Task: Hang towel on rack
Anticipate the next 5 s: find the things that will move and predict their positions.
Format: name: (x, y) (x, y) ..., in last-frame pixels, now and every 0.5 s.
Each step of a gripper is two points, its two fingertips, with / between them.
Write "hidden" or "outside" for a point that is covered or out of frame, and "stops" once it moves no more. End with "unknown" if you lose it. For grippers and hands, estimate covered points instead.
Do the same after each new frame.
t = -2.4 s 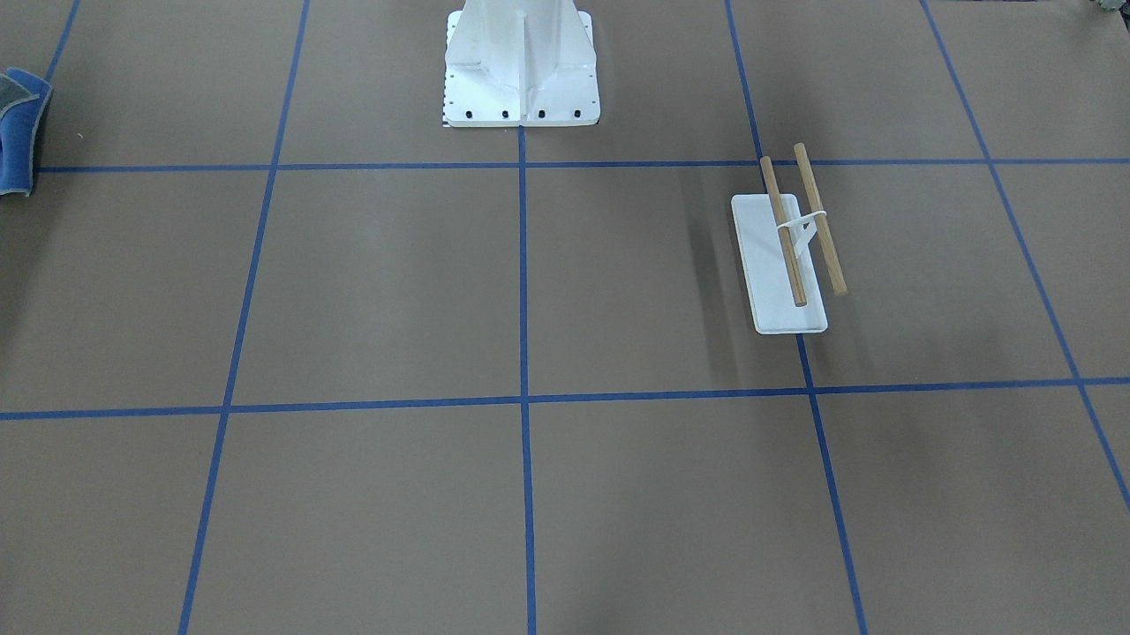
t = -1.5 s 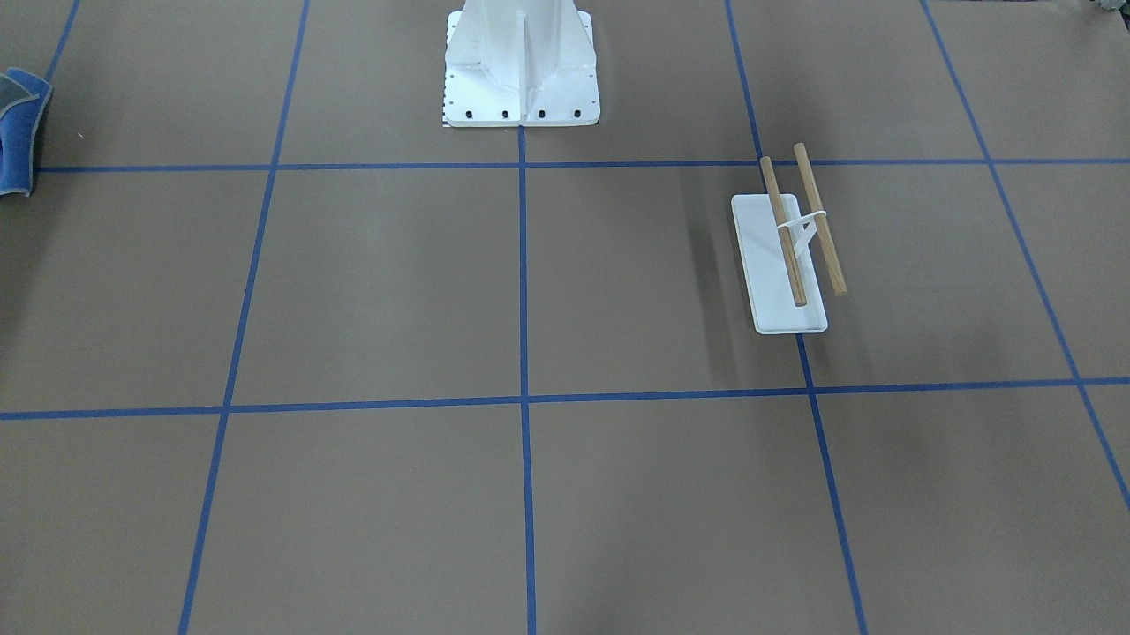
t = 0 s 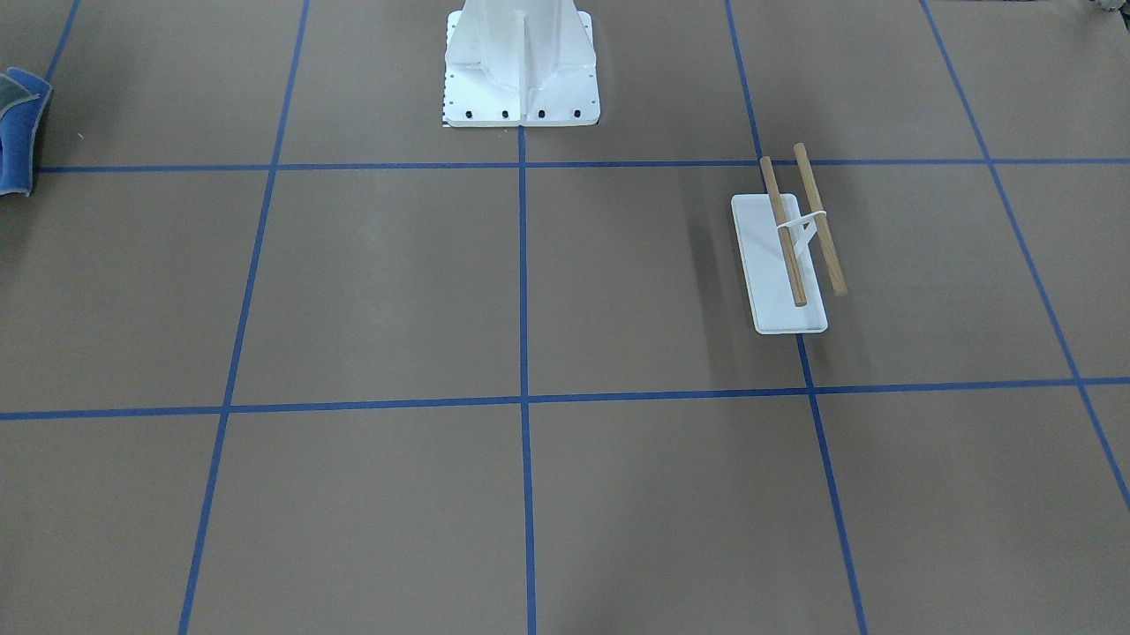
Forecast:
grey and blue towel: (16, 131) (16, 131) (16, 131) (16, 131) (16, 131) (20, 136) (25, 149) (27, 168) (26, 234) (21, 356) (151, 352)
robot's left gripper: outside outside outside outside outside outside outside outside outside outside outside/(1111, 167)
robot's right gripper: outside outside outside outside outside outside outside outside outside outside (80, 302)/(77, 304)

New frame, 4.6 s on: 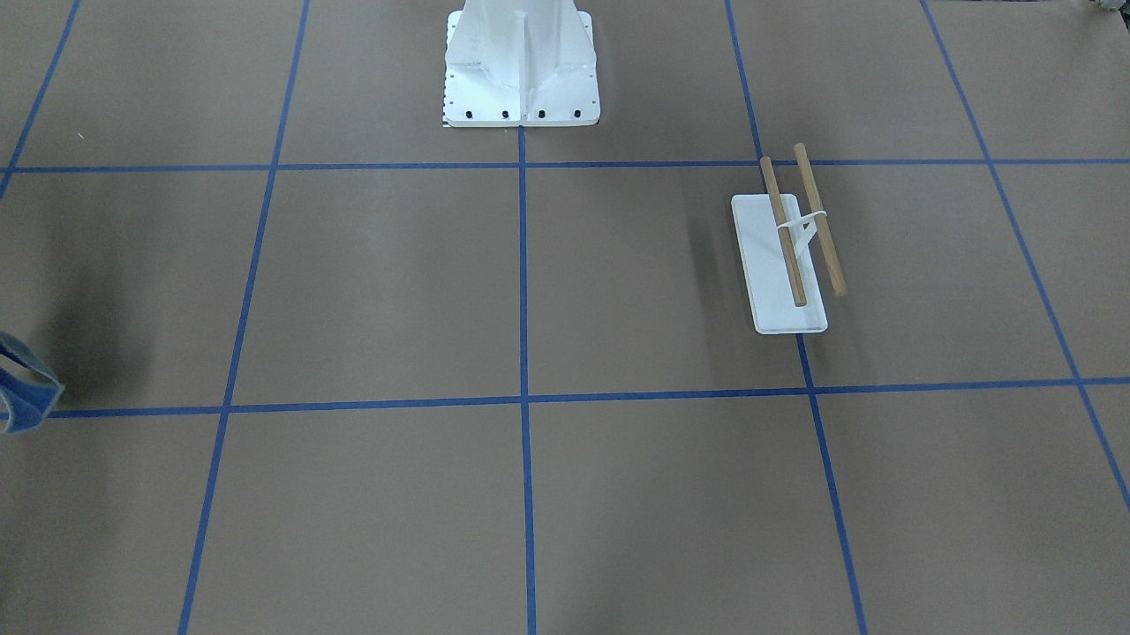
grey and blue towel: (19, 383) (188, 343) (354, 304) (445, 278) (507, 259) (518, 252) (528, 246) (527, 248) (525, 252) (530, 259) (551, 272)
robot's left gripper: outside outside/(1069, 168) (986, 233)/(938, 203) (761, 261)/(723, 264) (653, 243)/(627, 262) (625, 238)/(603, 258) (619, 232)/(596, 251) (605, 225)/(583, 241) (586, 227)/(578, 232) stops
robot's right gripper: outside (131, 292)/(128, 294) (312, 232)/(308, 234) (431, 204)/(428, 206) (489, 185)/(486, 187) (501, 177)/(498, 180) (505, 177)/(502, 179) (500, 183)/(497, 185) (496, 189)/(493, 191) (490, 195)/(486, 197) (491, 181)/(426, 216)

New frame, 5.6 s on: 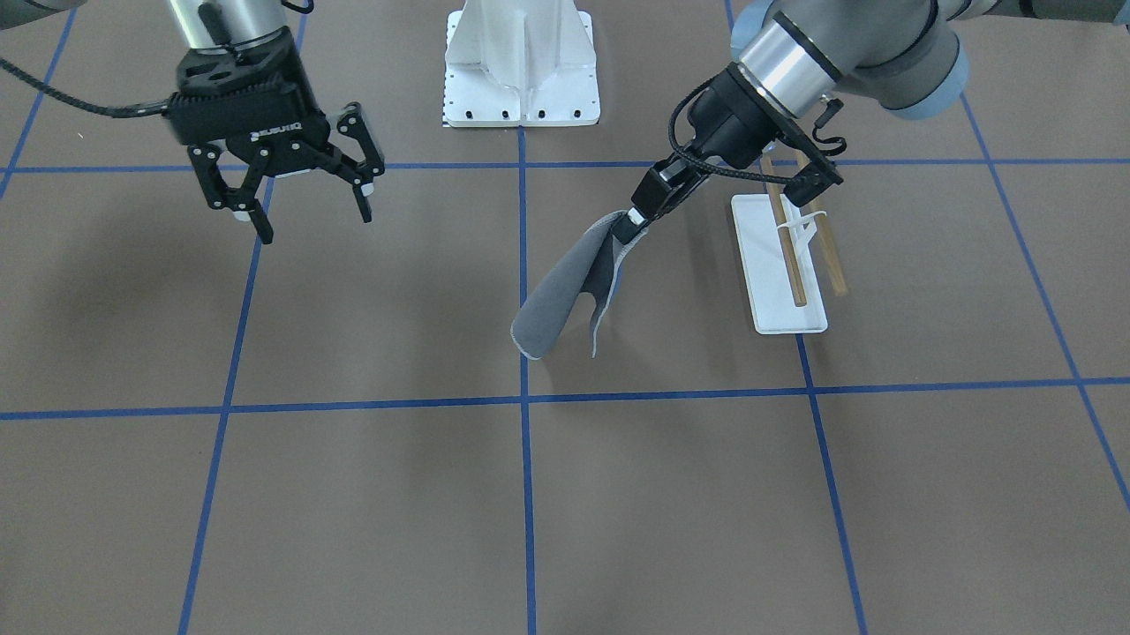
grey and blue towel: (576, 288) (680, 292) (737, 278) (787, 261) (816, 250) (808, 249) stops
robot's left gripper: (621, 237)/(621, 237) (721, 228)/(720, 228) (804, 226)/(804, 226) (896, 230)/(895, 230) (957, 247)/(956, 246) (986, 260)/(963, 250) (1070, 282)/(1007, 263) outside/(1112, 264) outside outside outside
robot's right gripper: (363, 221)/(273, 241) (208, 270)/(110, 281) (67, 269)/outside outside outside outside outside outside outside outside outside

